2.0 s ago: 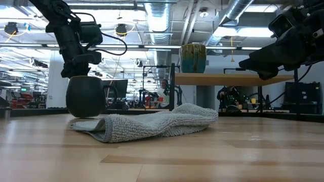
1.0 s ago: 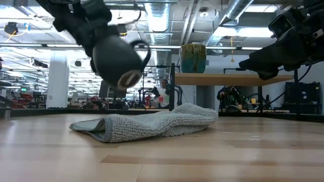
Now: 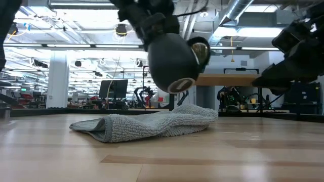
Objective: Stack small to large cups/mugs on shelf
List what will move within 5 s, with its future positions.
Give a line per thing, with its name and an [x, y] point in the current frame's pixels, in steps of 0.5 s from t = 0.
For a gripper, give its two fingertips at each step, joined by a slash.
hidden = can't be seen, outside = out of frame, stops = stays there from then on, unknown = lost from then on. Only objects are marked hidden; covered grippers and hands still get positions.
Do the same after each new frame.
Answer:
black mug: [175, 63] [196, 82] [203, 93] [205, 96] stops
robot's left gripper: [174, 68]/[174, 68] [194, 85]/[195, 85] [198, 89]/[198, 89] [199, 87]/[199, 87] [200, 87]/[201, 87] [201, 86]/[203, 85] [194, 67]/[195, 63] [196, 12]/[197, 4] [165, 11]/[164, 4] [133, 28]/[131, 23] [129, 36]/[127, 33]
robot's right gripper: [266, 74]/[254, 83] [288, 70]/[272, 82] [297, 67]/[277, 80] [297, 67]/[277, 80] [297, 67]/[278, 80] [297, 67]/[278, 80] [297, 68]/[278, 80] [312, 66]/[289, 79] [320, 55]/[295, 68] [261, 47]/[250, 55] [249, 54]/[240, 62]

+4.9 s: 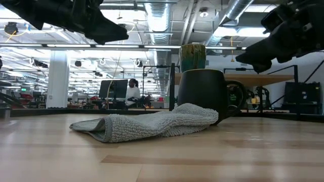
robot's left gripper: [129, 36]/[127, 32] [128, 37]/[126, 34] [121, 31]/[121, 28] [103, 28]/[101, 23] [96, 42]/[94, 38] [96, 47]/[94, 42] [96, 47]/[94, 43] [95, 50]/[94, 46] [95, 54]/[93, 50] [95, 54]/[93, 50] [95, 56]/[93, 53]
robot's right gripper: [247, 51]/[238, 59] [256, 52]/[246, 61] [267, 49]/[253, 60] [270, 48]/[255, 59] [270, 48]/[255, 59] [269, 47]/[255, 60] [258, 56]/[249, 68] [246, 69]/[240, 77] [236, 83]/[231, 88] [232, 83]/[228, 88] [231, 85]/[230, 87]

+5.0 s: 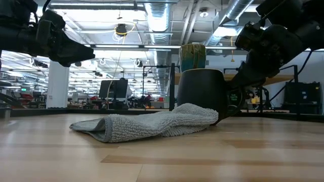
black mug: [205, 97] [205, 96] [206, 95] [207, 91] [212, 75] [217, 59] [225, 46] [231, 41] [230, 47] [226, 57] [222, 61]
robot's left gripper: [95, 56]/[93, 53] [95, 56]/[93, 53] [95, 56]/[93, 53] [95, 57]/[93, 53] [94, 58]/[92, 55] [93, 64]/[91, 61] [93, 64]/[91, 61] [92, 66]/[90, 63] [92, 67]/[90, 64] [92, 67]/[89, 64] [90, 67]/[85, 62]
robot's right gripper: [231, 85]/[230, 87] [232, 85]/[230, 87] [232, 89]/[231, 91] [232, 88]/[230, 90] [228, 75]/[227, 77] [232, 52]/[232, 54] [246, 39]/[247, 41] [245, 26]/[247, 28] [244, 40]/[247, 41] [233, 49]/[236, 50] [227, 53]/[230, 54]

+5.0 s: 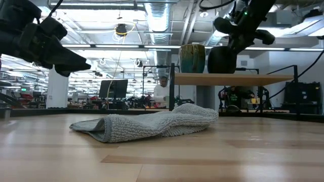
black mug: [222, 61] [229, 60] stops
robot's left gripper: [90, 67]/[85, 62] [88, 69]/[82, 63] [88, 68]/[82, 63] [87, 72]/[81, 67] [87, 71]/[81, 67] [87, 72]/[81, 67] [87, 72]/[81, 67] [87, 73]/[81, 68] stops
robot's right gripper: [227, 53]/[230, 54] [234, 52]/[238, 52] [231, 55]/[235, 56] [229, 53]/[236, 54] [230, 54]/[236, 55] [230, 54]/[236, 54] [230, 54]/[235, 55] [229, 54]/[236, 55] [226, 54]/[238, 56] [228, 56]/[240, 58] [241, 55]/[250, 60]

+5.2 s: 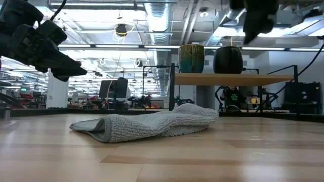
robot's left gripper: [85, 73]/[78, 68] [89, 67]/[83, 62] [94, 54]/[89, 49] [94, 52]/[89, 47] [94, 53]/[91, 49] [94, 55]/[90, 50] [92, 68]/[90, 63] [84, 52]/[75, 41] [54, 29]/[36, 12] outside outside
robot's right gripper: [244, 36]/[245, 46] outside outside outside/[277, 7] [300, 14]/[275, 27] [307, 27]/[279, 40] [306, 28]/[279, 41] [299, 31]/[275, 43] [289, 36]/[269, 47] [285, 38]/[267, 49] [285, 38]/[267, 49]

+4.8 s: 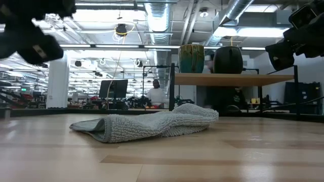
white mug: hidden [1, 83] [60, 82] [116, 67] [161, 61] [195, 77] [215, 90] [216, 97] [216, 102] stops
robot's left gripper: outside outside [59, 94]/[58, 93] [129, 65]/[129, 65] [161, 62]/[161, 62] [193, 85]/[193, 85] [207, 92]/[207, 92] [206, 100]/[207, 99] [209, 99]/[211, 98] [212, 98]/[217, 96] [216, 96]/[222, 92]

